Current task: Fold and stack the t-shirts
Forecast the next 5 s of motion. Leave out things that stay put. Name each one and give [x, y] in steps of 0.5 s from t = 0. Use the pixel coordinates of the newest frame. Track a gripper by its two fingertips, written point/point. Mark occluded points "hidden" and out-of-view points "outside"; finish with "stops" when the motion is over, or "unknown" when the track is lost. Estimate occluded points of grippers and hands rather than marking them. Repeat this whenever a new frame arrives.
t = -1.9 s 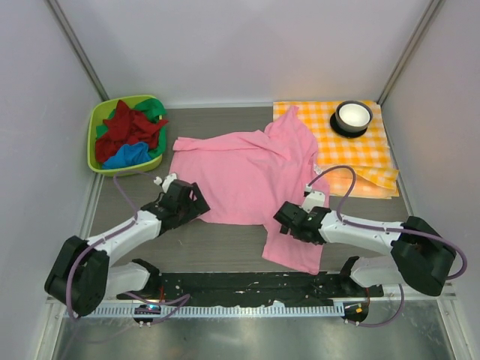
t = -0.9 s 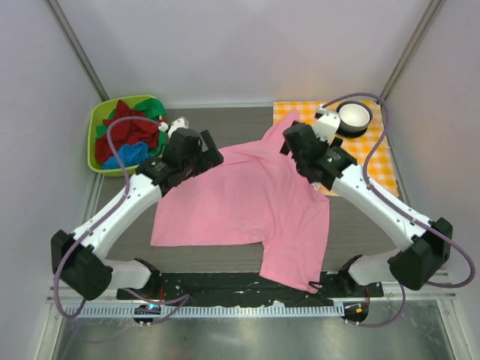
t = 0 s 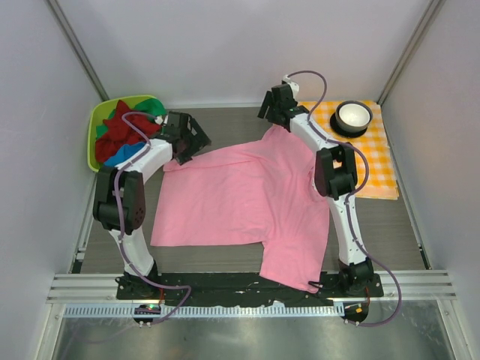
robot's left gripper: [193, 157]/[210, 143] [194, 161]/[211, 148] [195, 165]/[211, 151] stops
robot's right gripper: [262, 113]/[279, 119] [265, 124]/[281, 129] [276, 129]/[282, 131] [277, 131]/[277, 131] [256, 129]/[277, 129] [270, 123]/[292, 126] [273, 117]/[294, 120] [254, 121]/[276, 120] [243, 122]/[262, 120] [253, 130]/[259, 130] [262, 127]/[262, 127]

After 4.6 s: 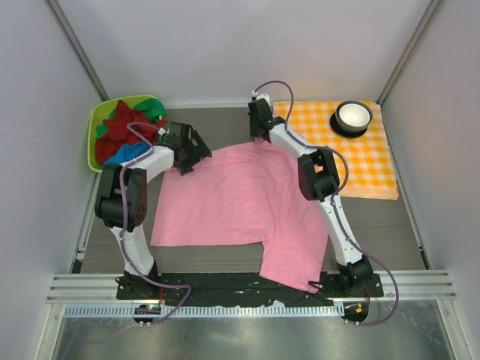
robot's left gripper: [194, 168]/[210, 155] [194, 168]/[210, 154] [194, 168]/[210, 154] [193, 168]/[210, 154] [183, 155]/[202, 142] [173, 173]/[192, 161] [163, 174]/[179, 161] [140, 178]/[155, 162] [146, 177]/[162, 160] [160, 178]/[175, 161] [164, 173]/[174, 160]
robot's right gripper: [255, 130]/[258, 130] [262, 126]/[262, 126] [257, 112]/[257, 112] [253, 116]/[274, 116] [272, 112]/[296, 114] [275, 131]/[299, 133] [269, 133]/[293, 134] [260, 137]/[284, 137] [256, 140]/[280, 138] stops

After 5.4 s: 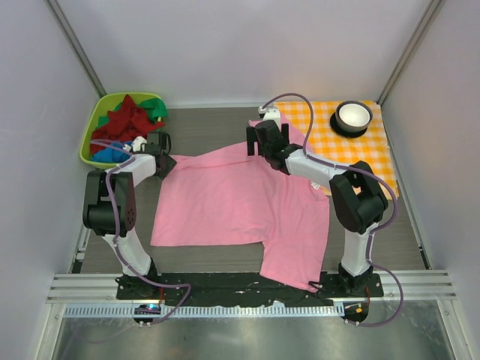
robot's left gripper: [166, 174]/[171, 167] [166, 168]/[166, 168] [170, 142]/[170, 142] [166, 152]/[181, 135] [173, 158]/[188, 140] [182, 168]/[199, 152] [182, 170]/[199, 153] [181, 170]/[198, 154] [181, 171]/[198, 155] [181, 172]/[199, 156] [180, 175]/[198, 160]
robot's right gripper: [254, 145]/[278, 143] [254, 145]/[278, 143] [254, 146]/[278, 143] [259, 144]/[283, 142] [287, 107]/[309, 113] [273, 115]/[291, 121] [275, 115]/[281, 117] [278, 116]/[278, 116] [285, 107]/[285, 107] [295, 106]/[295, 106] [292, 109]/[311, 114]

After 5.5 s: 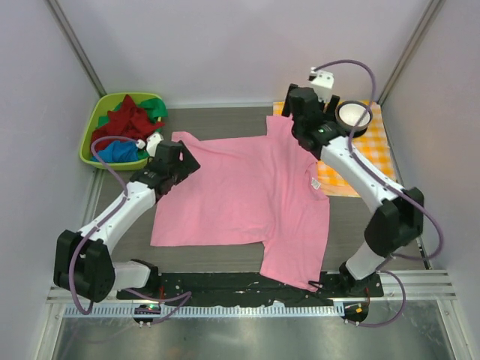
robot's left gripper: [176, 178]/[196, 163] [174, 217]/[195, 202] [178, 225]/[198, 211] [181, 221]/[201, 206] [181, 220]/[201, 206] [185, 195]/[205, 181] [187, 176]/[206, 161] [185, 174]/[200, 160] [189, 169]/[201, 157] [189, 168]/[201, 156] [189, 168]/[203, 154]
robot's right gripper: [297, 105]/[324, 113] [304, 202]/[327, 210] [305, 213]/[327, 223] [301, 210]/[323, 220] [309, 223]/[331, 236] [302, 185]/[326, 196] [266, 125]/[286, 132] [250, 103]/[269, 110] [252, 108]/[270, 114] [252, 113]/[269, 119] [248, 107]/[265, 115]

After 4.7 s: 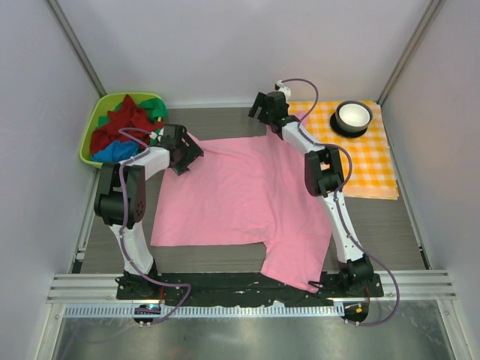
robot's left gripper: [189, 168]/[202, 154] [189, 168]/[203, 154] [188, 169]/[203, 154] [175, 161]/[192, 145] [180, 205]/[199, 191] [185, 213]/[205, 202] [186, 204]/[206, 192] [169, 200]/[190, 185] [154, 228]/[171, 210] [150, 233]/[164, 217] [156, 231]/[165, 221]
robot's right gripper: [250, 111]/[268, 117] [246, 105]/[262, 113] [243, 107]/[259, 113] [278, 81]/[304, 89] [294, 196]/[319, 202] [292, 210]/[316, 216] [286, 199]/[309, 205] [300, 194]/[325, 201] [294, 202]/[319, 207] [293, 205]/[318, 210] [292, 206]/[317, 210]

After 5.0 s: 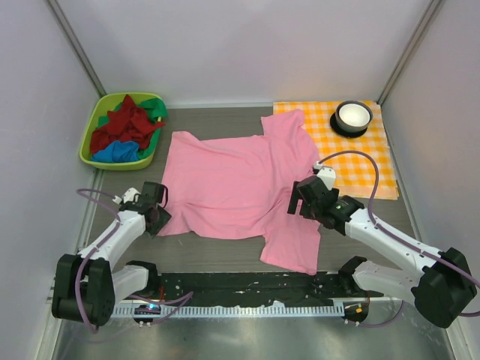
pink t-shirt: [250, 190] [250, 190] [250, 190] [251, 190] [251, 190] [250, 187] [249, 179] [247, 173] [247, 169] stops
robot's left gripper: [157, 231]/[165, 221] [164, 224]/[164, 224] [172, 209]/[172, 209] [172, 208]/[172, 208] [171, 209]/[171, 209] [168, 202]/[168, 202] [162, 194]/[162, 194] [159, 192]/[159, 192] [155, 185]/[155, 185] [157, 185]/[157, 185] [158, 178]/[158, 178]
robot's right gripper: [292, 206]/[317, 210] [293, 210]/[317, 214] [297, 235]/[318, 241] [300, 260]/[319, 266] [305, 267]/[307, 268] [303, 246]/[303, 246] [316, 208]/[316, 208] [317, 184]/[317, 184] [319, 170]/[319, 170] [307, 160]/[307, 160] [305, 153]/[305, 153]

